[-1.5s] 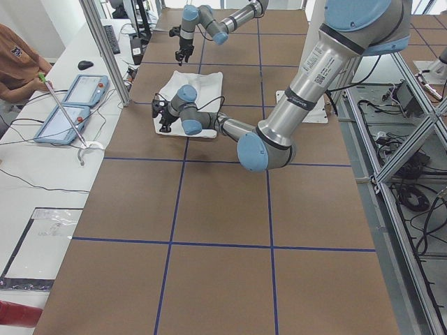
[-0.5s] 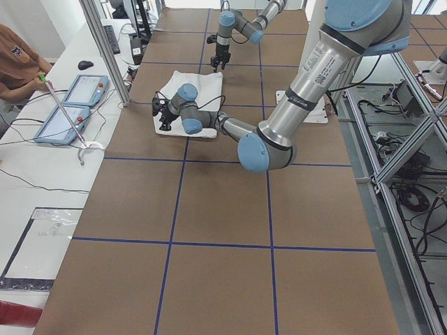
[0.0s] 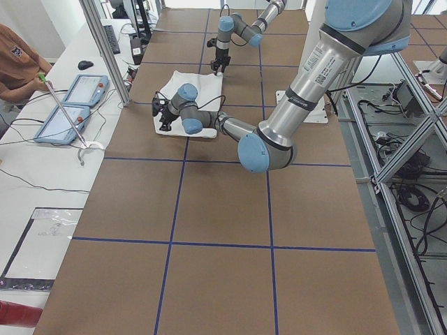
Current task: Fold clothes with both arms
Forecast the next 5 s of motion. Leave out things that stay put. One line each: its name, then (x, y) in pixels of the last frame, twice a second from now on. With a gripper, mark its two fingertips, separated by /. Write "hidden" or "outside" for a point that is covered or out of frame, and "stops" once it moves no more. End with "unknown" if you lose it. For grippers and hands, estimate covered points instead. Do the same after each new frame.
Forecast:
white shirt: (190, 104) (194, 102) (198, 99) (209, 96) (226, 92) (242, 88) (243, 88) (245, 88) (244, 88) (242, 88) (236, 90)
robot's left gripper: (161, 130)/(161, 122) (161, 128)/(161, 120) (173, 118)/(173, 110) (194, 107)/(192, 99) (212, 110)/(210, 101) (224, 114)/(221, 106) (237, 119)/(232, 110) (243, 122)/(238, 114) (239, 122)/(236, 115) (234, 117)/(234, 117) (212, 113)/(212, 113)
robot's right gripper: (216, 76)/(223, 73) (219, 75)/(220, 75) (224, 69)/(225, 69) (246, 65)/(246, 65) (271, 66)/(272, 66) (287, 68)/(288, 67) (285, 69)/(288, 66) (251, 60)/(263, 55) (245, 57)/(256, 53) stops

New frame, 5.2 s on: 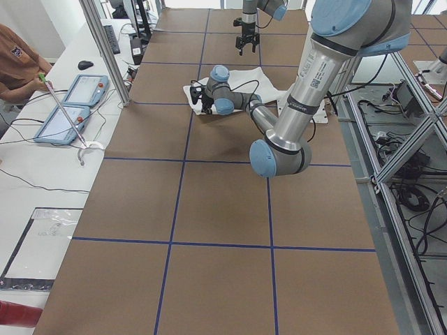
white shirt: (232, 91) (222, 94) (213, 98) (205, 100) stops
robot's left gripper: (202, 111)/(201, 111) (175, 109)/(175, 109) (163, 111)/(163, 111) (160, 114)/(159, 106) (173, 115)/(172, 107) (180, 120)/(180, 110) (181, 121)/(181, 111) (182, 121)/(181, 111) (182, 121)/(182, 111) (182, 120)/(182, 109) (184, 117)/(183, 106)
robot's right gripper: (241, 56)/(253, 53) (238, 56)/(250, 53) (234, 57)/(246, 55) (231, 65)/(242, 63) (238, 75)/(245, 70) (242, 84)/(244, 76) (239, 90)/(237, 80) (236, 92)/(233, 82) (234, 96)/(231, 85) (227, 87)/(223, 76) (230, 69)/(225, 59)

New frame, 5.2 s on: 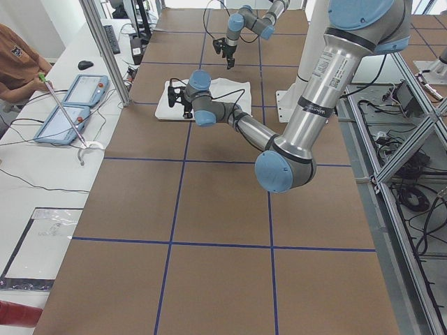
robot's right gripper: (228, 70)/(224, 59) (218, 81)/(217, 71) (214, 88)/(216, 82) (216, 90)/(219, 85) (215, 91)/(218, 86) (216, 91)/(217, 88) (216, 89)/(216, 89) (215, 82)/(215, 82) (216, 84)/(217, 82) (218, 80)/(221, 76) (229, 83)/(234, 79)

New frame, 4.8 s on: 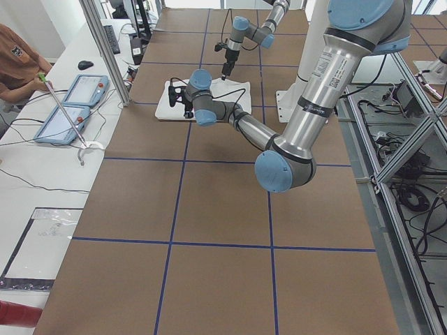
robot's left gripper: (185, 116)/(184, 104) (185, 116)/(184, 105) (185, 116)/(184, 104) (185, 115)/(184, 104) (185, 115)/(184, 104) (185, 116)/(184, 104) (187, 114)/(186, 102) (219, 107)/(216, 96) (246, 117)/(242, 108) (253, 120)/(249, 112) (256, 120)/(252, 113)
robot's right gripper: (224, 81)/(229, 77) (235, 81)/(241, 78) (240, 81)/(248, 79) (243, 85)/(251, 82) (244, 86)/(251, 84) (246, 86)/(248, 85) (248, 82)/(249, 82) stops

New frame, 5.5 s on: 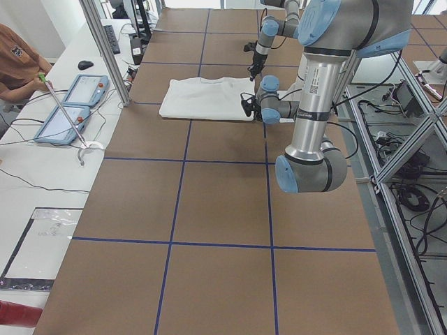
white shirt: (209, 99) (211, 99) (218, 100) (220, 102) (217, 103) (213, 104) (211, 104) (208, 103) stops
robot's left gripper: (255, 120)/(254, 117) (255, 114)/(255, 114) (268, 106)/(268, 105) (275, 102)/(275, 102) (269, 94)/(269, 93) (241, 88)/(241, 88) (211, 97)/(211, 97) (196, 106)/(196, 105) (191, 108)/(191, 107) (183, 116)/(182, 111) (176, 122)/(176, 113)
robot's right gripper: (251, 81)/(252, 81) (252, 81)/(252, 81) (257, 81)/(257, 80) (262, 79)/(263, 79) (254, 73)/(255, 73) (235, 68)/(235, 67) (213, 70)/(213, 70) (202, 77)/(202, 77) (196, 79)/(197, 78) (189, 78)/(192, 76) (185, 66)/(192, 60)

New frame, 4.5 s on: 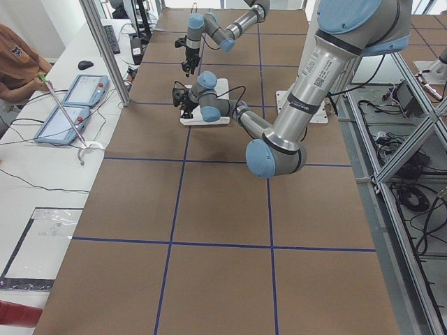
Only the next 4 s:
robot's left gripper: (182, 116)/(182, 111) (176, 122)/(176, 113) (174, 133)/(177, 123) (163, 164)/(170, 154) (153, 198)/(163, 186) (155, 218)/(167, 202) (161, 223)/(174, 203) (164, 226)/(177, 204) (162, 222)/(175, 200)
robot's right gripper: (188, 78)/(192, 75) (185, 65)/(192, 60) (191, 44)/(196, 38) (199, 20)/(200, 14) (210, 8)/(210, 2) (214, 8)/(214, 2) stops

